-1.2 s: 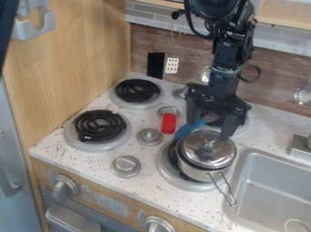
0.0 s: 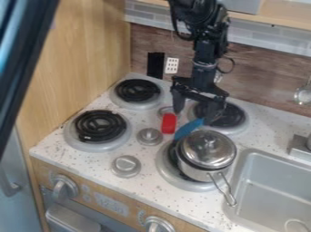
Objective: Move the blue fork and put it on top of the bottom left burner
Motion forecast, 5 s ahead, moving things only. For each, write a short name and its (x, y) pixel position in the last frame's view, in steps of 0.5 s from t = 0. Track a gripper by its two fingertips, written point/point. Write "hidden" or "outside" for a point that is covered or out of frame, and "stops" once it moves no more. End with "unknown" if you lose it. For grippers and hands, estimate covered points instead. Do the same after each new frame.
steel pot lid: (208, 148) (210, 148) (215, 148) (221, 148) stops
black robot gripper: (176, 114)/(207, 124) (176, 124)/(205, 134) (177, 130)/(201, 138) (177, 130)/(193, 135) (177, 121)/(188, 125) (155, 114)/(163, 116) (138, 116)/(149, 119) (150, 116)/(172, 124) (165, 116)/(191, 127) (175, 118)/(200, 129) (180, 123)/(200, 133)

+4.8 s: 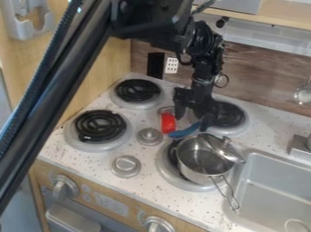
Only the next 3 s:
blue-handled fork: (193, 127) (192, 128) (174, 124) (151, 118) (129, 112) (103, 130) (98, 134)
black robot gripper: (178, 120)/(202, 132) (184, 128)/(197, 134) (169, 124)/(179, 127) (149, 116)/(158, 119) (129, 108)/(137, 110) (100, 128)/(109, 129) (95, 133)/(104, 135)

